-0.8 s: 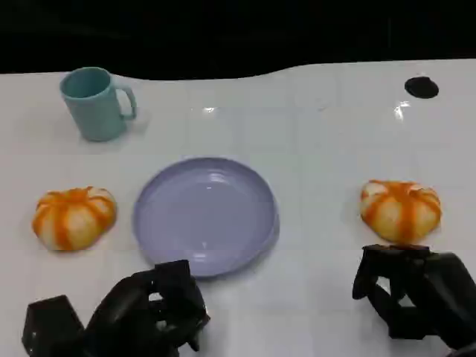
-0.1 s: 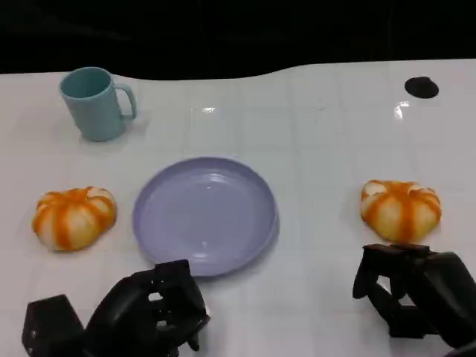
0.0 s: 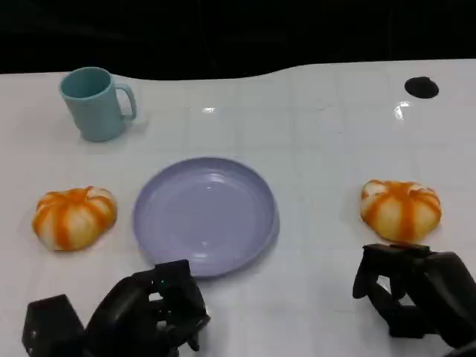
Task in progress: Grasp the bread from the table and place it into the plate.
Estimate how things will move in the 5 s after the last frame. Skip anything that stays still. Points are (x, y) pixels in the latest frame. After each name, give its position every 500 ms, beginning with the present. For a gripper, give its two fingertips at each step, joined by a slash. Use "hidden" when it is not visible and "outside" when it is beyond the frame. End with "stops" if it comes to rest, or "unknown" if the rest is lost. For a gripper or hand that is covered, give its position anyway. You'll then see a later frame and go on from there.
orange-striped bread bun: (401, 211) (401, 211) (401, 211) (401, 211) (401, 211) (400, 211) (393, 209) (363, 200) (333, 191) (283, 195) (237, 199)
right gripper: (367, 286)/(357, 296) (364, 282)/(345, 286) (373, 251)/(353, 218) (383, 257)/(364, 193) (390, 250)/(369, 178) (391, 241)/(370, 179) (384, 236)/(365, 186) (354, 232)/(337, 187) (325, 227)/(308, 188) (276, 231)/(259, 194) (230, 234)/(213, 200)

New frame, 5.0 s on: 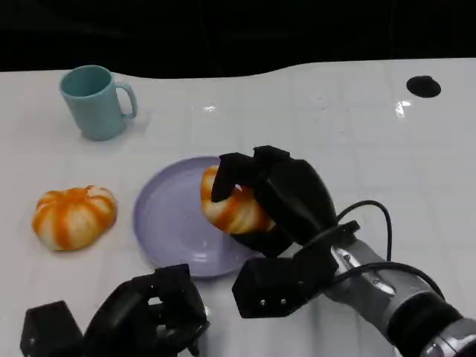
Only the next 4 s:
orange-striped bread bun: (237, 199) (213, 198) (196, 235) stops
right gripper: (230, 234)/(213, 200) (218, 233)/(190, 175) (232, 242)/(205, 175) (270, 238)/(245, 191) (310, 234)/(289, 213) (356, 254)/(341, 257) (368, 279)/(354, 283) (367, 282)/(353, 286) (367, 285)/(353, 288)

